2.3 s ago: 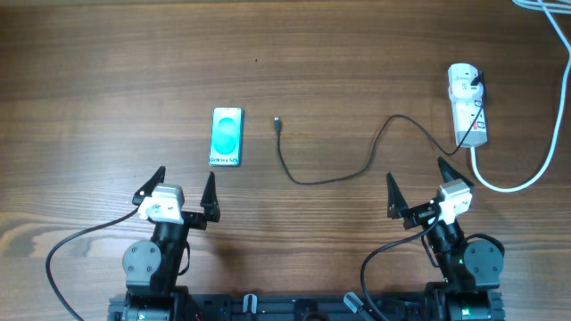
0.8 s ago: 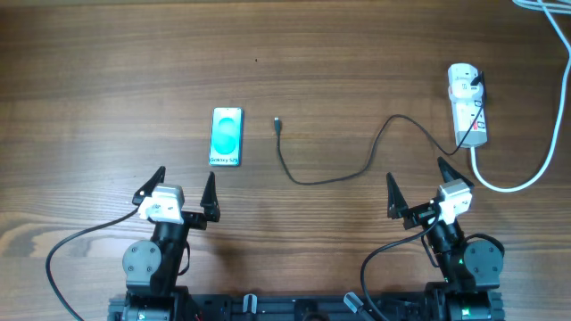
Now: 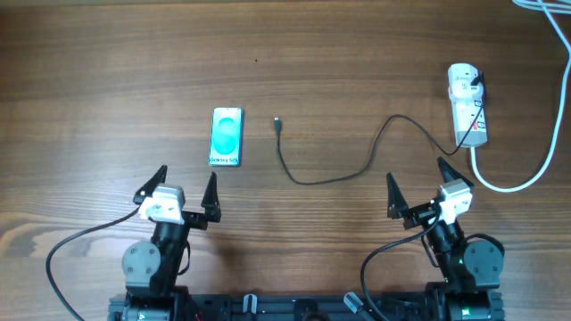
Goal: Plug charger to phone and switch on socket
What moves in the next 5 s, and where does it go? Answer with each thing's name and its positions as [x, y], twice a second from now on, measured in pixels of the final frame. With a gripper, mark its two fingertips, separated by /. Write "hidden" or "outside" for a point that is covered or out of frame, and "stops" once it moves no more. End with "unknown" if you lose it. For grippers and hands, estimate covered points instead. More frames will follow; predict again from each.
robot's left gripper: [166, 167]/[213, 173] [168, 161]/[215, 171] [164, 152]/[214, 163] [167, 94]/[216, 96] [175, 76]/[222, 74] [195, 121]/[235, 117] [203, 141]/[241, 140] [207, 139]/[245, 139] [211, 138]/[243, 137] stops
robot's right gripper: [390, 174]/[437, 159] [380, 181]/[424, 160] [384, 179]/[431, 150] [389, 152]/[435, 125] [373, 125]/[412, 120] [370, 129]/[408, 131] stops

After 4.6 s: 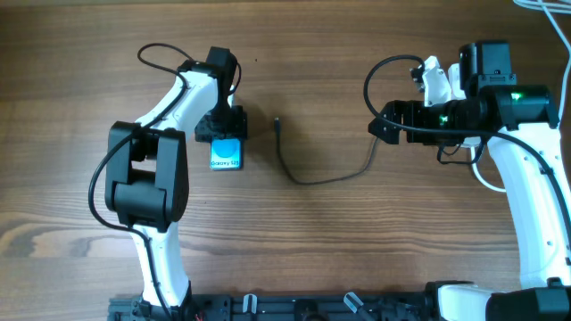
blue-screen Galaxy phone: [226, 140] [226, 136] [227, 131] [236, 127] [249, 123] [263, 118] [271, 107] [271, 98] stops
robot's left gripper: [214, 140]/[241, 140] [213, 136]/[241, 134] [215, 135]/[243, 132] [218, 120]/[246, 113] [249, 128]/[273, 112] [264, 132]/[279, 104] [267, 118]/[273, 84] [270, 112]/[273, 76] stops

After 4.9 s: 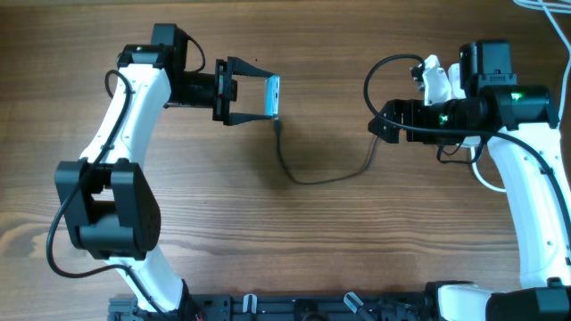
blue-screen Galaxy phone: [272, 96] [270, 102] [268, 123] [272, 124] [273, 125] [271, 124] [270, 122] [278, 120] [299, 114] [337, 101] [341, 105]
robot's left gripper: [270, 114]/[273, 77] [267, 119]/[271, 84] [263, 138]/[273, 108] [271, 140]/[280, 111] [272, 140]/[281, 110] [272, 140]/[281, 110] [272, 139]/[281, 110] [267, 140]/[278, 104] [269, 126]/[295, 91] [270, 113]/[293, 84] [274, 114]/[297, 87]
robot's right gripper: [371, 128]/[409, 129] [370, 126]/[408, 129] [351, 111]/[384, 116] [296, 128]/[330, 133] [278, 128]/[300, 132] [273, 124]/[287, 127] [280, 124]/[281, 125] [275, 123]/[276, 123] [302, 114]/[303, 114] [362, 99]/[363, 99] [363, 116]/[363, 117]

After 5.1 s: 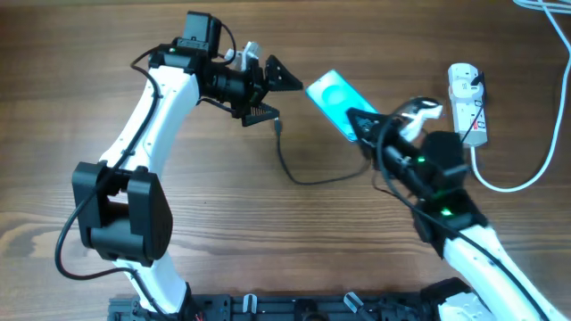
blue-screen Galaxy phone: [342, 105] [331, 71] [321, 64] [319, 67] [317, 71] [307, 75] [268, 83] [233, 90] [219, 88] [204, 86] [192, 85]
robot's left gripper: [279, 112]/[302, 86] [298, 80]/[311, 50] [313, 74]/[321, 56] [315, 69]/[321, 58] [318, 63]/[318, 62] [315, 62]/[316, 61] [268, 75]/[269, 74] [234, 80]/[234, 80] [194, 76]/[194, 75] stops
robot's right gripper: [349, 111]/[349, 112] [336, 84]/[336, 85] [323, 75]/[323, 76] [315, 80]/[314, 81] [316, 76]/[315, 77] [315, 71]/[308, 88] [298, 116]/[316, 144] [289, 168]/[325, 171] [268, 111]/[308, 102] [272, 120]/[285, 116] [273, 121]/[279, 120]

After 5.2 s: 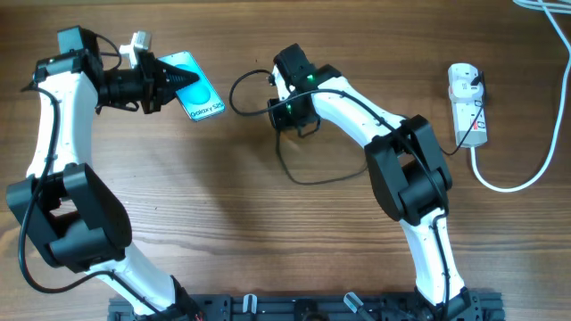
blue-screen Galaxy phone: [192, 86] [193, 87] [193, 88] [193, 88] [193, 88] [204, 90] [221, 91] [231, 88] [240, 84] [247, 81] [247, 81]
black charger cable: [374, 148] [374, 148] [377, 155] [378, 158] [377, 158] [376, 159] [374, 160] [368, 160] [362, 159] stops
robot's left gripper: [197, 79]/[197, 78] [198, 81]/[198, 80] [198, 81]/[198, 80] [198, 81]/[198, 80] [198, 81]/[198, 80] [198, 82]/[199, 81] [235, 85]/[235, 84] [247, 70]/[247, 70] [247, 70]/[247, 69] [256, 73]/[256, 72] [256, 73]/[256, 72]
robot's right gripper: [275, 125]/[281, 124] [276, 128]/[282, 128] [288, 136]/[289, 136] [287, 138]/[291, 138] [288, 142]/[288, 142] [276, 113]/[277, 112] [293, 148]/[293, 148] [262, 146]/[262, 146] [260, 142]/[261, 142] stops

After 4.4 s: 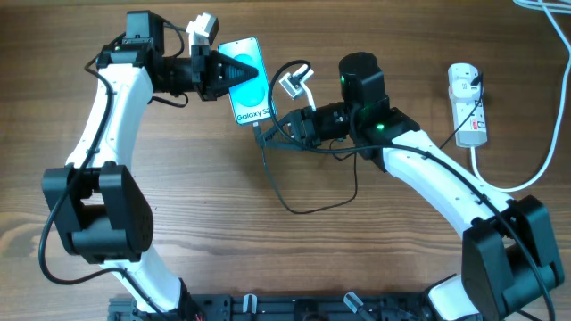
blue-screen Galaxy phone: [247, 81] [247, 81] [247, 81] [246, 80] [246, 79] [248, 77] [254, 80] [260, 84] [265, 109] [270, 129] [272, 130]
robot's left gripper: [256, 73]/[256, 72] [256, 73]/[256, 72] [256, 73]/[256, 72] [256, 73]/[256, 72] [256, 71]/[256, 71] [257, 69]/[257, 69] [260, 70]/[260, 69] [269, 76]/[269, 76] [271, 115]/[272, 115] [274, 121]/[275, 120] [276, 128]/[279, 126]
robot's right gripper: [260, 141]/[260, 141] [260, 141]/[260, 141] [261, 140]/[261, 140] [263, 138]/[263, 138] [263, 136]/[263, 136] [263, 132]/[263, 132] [268, 131]/[268, 131] [280, 110]/[281, 111] [280, 119]/[286, 123] [284, 130]/[295, 135] [285, 129]/[298, 134]

